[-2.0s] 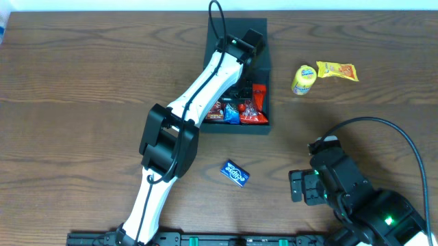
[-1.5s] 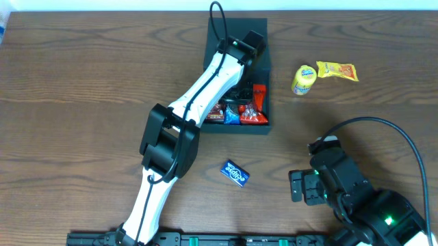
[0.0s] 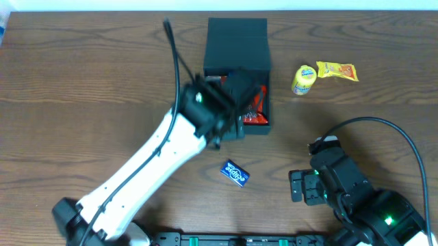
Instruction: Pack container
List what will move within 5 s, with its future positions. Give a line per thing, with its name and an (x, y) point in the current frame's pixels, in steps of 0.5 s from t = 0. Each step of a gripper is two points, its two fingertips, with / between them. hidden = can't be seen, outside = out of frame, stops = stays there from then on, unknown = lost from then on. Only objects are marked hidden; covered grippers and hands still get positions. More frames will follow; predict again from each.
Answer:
blue Eclipse gum pack: (235, 173) (235, 173) (235, 173) (235, 173) (234, 175) (235, 175) (236, 175) (222, 180) (216, 141) (209, 109) (211, 103)
left gripper: (205, 125)/(231, 138) (208, 149)/(232, 164) (214, 159)/(236, 174) (221, 167)/(239, 183) (225, 169)/(238, 182) (229, 170)/(239, 181) (229, 170)/(241, 180) (215, 176)/(229, 182) (209, 137)/(224, 141) (203, 107)/(218, 109) (204, 102)/(219, 104)

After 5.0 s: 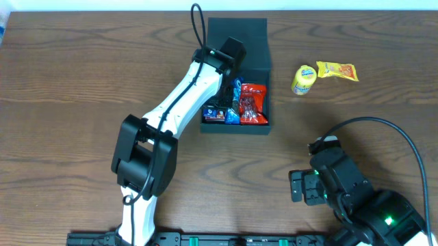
left gripper: (204, 102)/(219, 104) (206, 105)/(221, 107) (202, 104)/(221, 107) (192, 100)/(216, 106) (157, 116)/(188, 126) (134, 156)/(171, 164) (127, 157)/(165, 162) stops
right gripper: (300, 184)/(337, 179) (300, 184)/(337, 179) (300, 184)/(337, 179) (300, 184)/(337, 179) (300, 184)/(337, 179) (300, 184)/(337, 179) (300, 184)/(337, 179) (298, 182)/(335, 177) (296, 168)/(332, 163) (295, 140)/(330, 137) (294, 112)/(327, 111)

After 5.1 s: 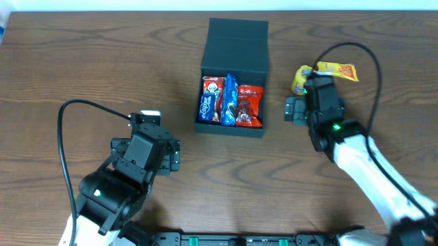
yellow Mentos bottle: (304, 80) (304, 80) (305, 79) (309, 73) (310, 73) (312, 73) (313, 74) (313, 76) (307, 89) (293, 113) (259, 118)
right gripper: (294, 106)/(326, 106) (283, 99)/(313, 97) (292, 87)/(322, 86) (297, 79)/(327, 79) (297, 78)/(326, 79) (301, 77)/(324, 79) (304, 77)/(322, 79) (305, 79)/(322, 80) (299, 93)/(316, 92) (285, 116)/(303, 114) (253, 109)/(270, 113)

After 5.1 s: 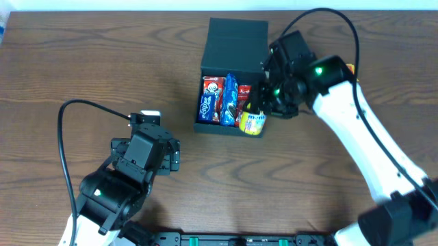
yellow Mentos bottle: (253, 119) (258, 108) (255, 111) stops
right gripper: (246, 107)/(264, 113) (251, 97)/(268, 101) (247, 102)/(265, 104) (247, 101)/(265, 103) (245, 102)/(263, 104) (244, 103)/(261, 106) (242, 103)/(261, 105) (241, 100)/(263, 103) (243, 94)/(267, 96) (246, 100)/(273, 101) (282, 108)/(309, 107)

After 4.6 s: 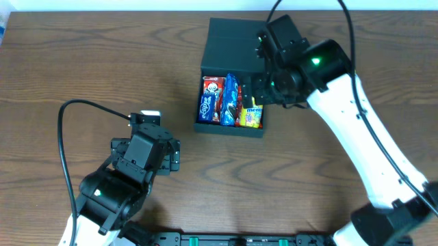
right gripper: (247, 103)/(274, 103) (290, 109)/(318, 109) (318, 95)/(340, 85) (342, 82)/(358, 66) (344, 80)/(358, 63) (337, 80)/(349, 63) (333, 81)/(344, 64) (331, 83)/(343, 65) (332, 83)/(343, 67) (335, 82)/(343, 69) (338, 82)/(344, 71)

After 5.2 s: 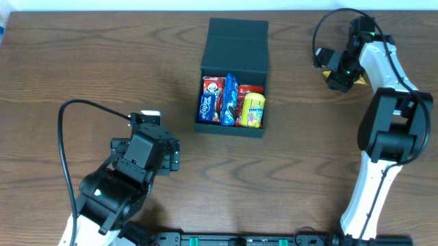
yellow snack packet: (344, 77) (340, 77) (339, 78) (343, 58) (311, 59) (248, 84) (231, 99) (231, 105) (233, 107) (237, 107) (239, 107)
right gripper: (339, 81)/(344, 72) (336, 81)/(340, 73) (335, 81)/(339, 74) (338, 62)/(344, 56) (307, 61)/(314, 58) (244, 85)/(252, 82) (227, 100)/(235, 97) (227, 105)/(235, 101) (226, 108)/(236, 103) (223, 106)/(239, 99) (225, 108)/(246, 101)

